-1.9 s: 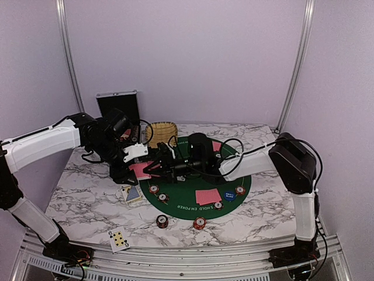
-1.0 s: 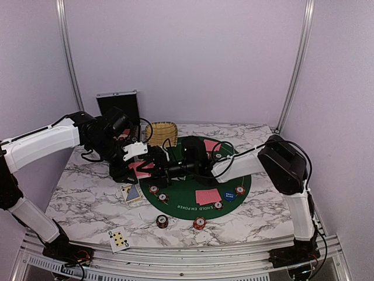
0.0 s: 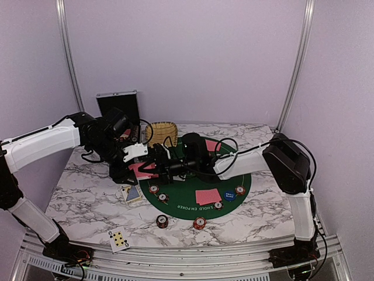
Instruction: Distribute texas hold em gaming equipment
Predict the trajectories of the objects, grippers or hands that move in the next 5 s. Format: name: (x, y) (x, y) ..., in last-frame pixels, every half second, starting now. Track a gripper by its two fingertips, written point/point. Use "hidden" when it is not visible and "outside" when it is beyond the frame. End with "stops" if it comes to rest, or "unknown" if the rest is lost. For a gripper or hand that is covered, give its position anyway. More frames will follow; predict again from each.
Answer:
red-backed court card: (141, 170) (144, 170) (152, 167) (168, 150) (186, 135) hidden hidden hidden (185, 172) stops
robot's right gripper: (140, 170)/(144, 177) (146, 169)/(148, 172) (153, 171)/(154, 172) (168, 163)/(168, 163) (186, 134)/(186, 134) (192, 152)/(192, 152) (183, 173)/(184, 172) (181, 180)/(187, 170) (180, 160)/(193, 148) (165, 163)/(181, 165) (150, 166)/(160, 176)

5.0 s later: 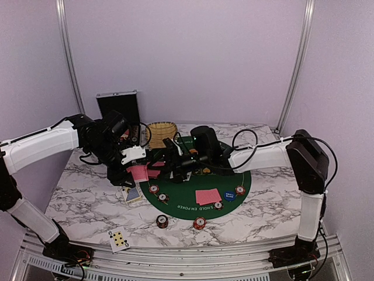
red-backed black-suit card: (137, 173) (137, 172) (138, 172) (139, 172) (141, 172) (143, 171) (144, 170) (146, 170) (161, 161) (189, 146) hidden
robot's right gripper: (148, 167)/(158, 178) (137, 170)/(145, 182) (131, 173)/(138, 184) (142, 172)/(148, 180) (148, 171)/(150, 173) (152, 169)/(153, 171) (151, 166)/(152, 169) (150, 170)/(150, 170) (172, 151)/(172, 151) (193, 141)/(193, 141) (196, 154)/(196, 154)

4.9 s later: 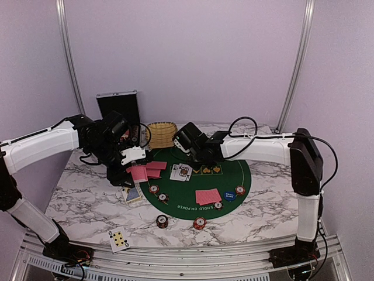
robot's right gripper: (197, 154)/(197, 154) (192, 165)/(192, 165) (188, 176)/(191, 170) (181, 167)/(197, 151) (180, 139)/(197, 139) (154, 163)/(167, 172) (145, 167)/(154, 178) (137, 169)/(146, 181) (129, 172)/(136, 184) (138, 171)/(143, 180) (146, 170)/(147, 173)

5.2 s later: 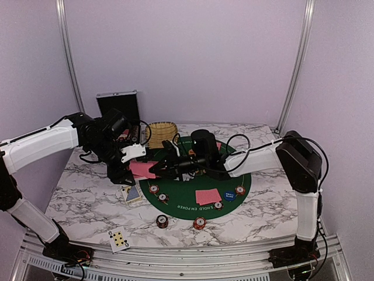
red-backed playing card: (144, 169) (148, 170) (191, 162) (196, 168) (193, 173) stops
robot's right gripper: (151, 171)/(151, 172) (157, 170)/(157, 170) (194, 159)/(194, 159) (203, 167)/(203, 167) (202, 168)/(208, 172) (201, 159)/(210, 164) (166, 158)/(176, 167) (152, 164)/(164, 176) (145, 168)/(156, 180) (133, 168)/(143, 181) (128, 171)/(137, 184)

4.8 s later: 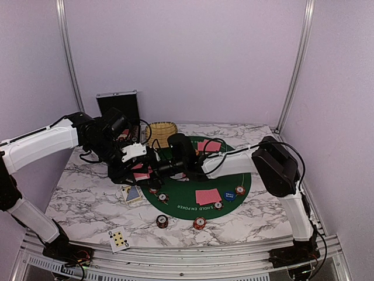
deck of red-backed cards: (138, 172) (138, 172) (138, 172) (138, 172) (138, 172) (138, 172) (138, 172) (138, 172) (136, 172) (128, 173) (115, 170)
red-backed playing card: (139, 171) (143, 171) (148, 170) (154, 168) (166, 168) (188, 163) (208, 164) (209, 169) stops
robot's left gripper: (133, 170)/(135, 184) (133, 170)/(135, 185) (133, 170)/(135, 184) (133, 170)/(134, 184) (133, 170)/(135, 184) (133, 170)/(135, 184) (132, 169)/(134, 184) (132, 169)/(134, 184) (131, 170)/(133, 184) (123, 172)/(127, 185) (106, 170)/(115, 181)
robot's right gripper: (127, 171)/(137, 184) (138, 170)/(145, 180) (144, 169)/(147, 173) (152, 168)/(152, 168) (163, 165)/(163, 165) (188, 160)/(188, 160) (208, 162)/(208, 162) (208, 168)/(208, 168) (205, 166)/(211, 169) (212, 163)/(227, 166) (216, 154)/(236, 158)

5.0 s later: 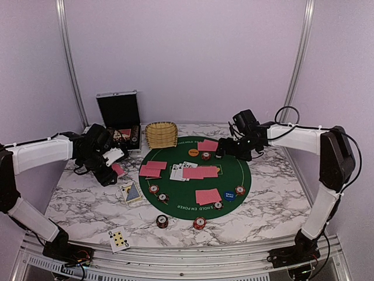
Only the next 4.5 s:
deck of red-backed cards: (115, 170) (112, 168) (116, 175) (116, 178) (114, 180) stops
robot's left gripper: (107, 171)/(115, 182) (103, 171)/(114, 179) (109, 178)/(120, 184) (111, 179)/(122, 184) (107, 177)/(123, 184) (104, 172)/(121, 179) (87, 147)/(105, 151) (87, 151)/(105, 154) (83, 157)/(101, 159) (79, 154)/(98, 155)
robot's right gripper: (216, 153)/(236, 157) (217, 155)/(236, 160) (218, 156)/(237, 161) (219, 155)/(238, 161) (219, 155)/(239, 161) (221, 153)/(240, 159) (252, 145)/(272, 151) (281, 156)/(303, 162) (285, 155)/(306, 162) (280, 153)/(302, 158)

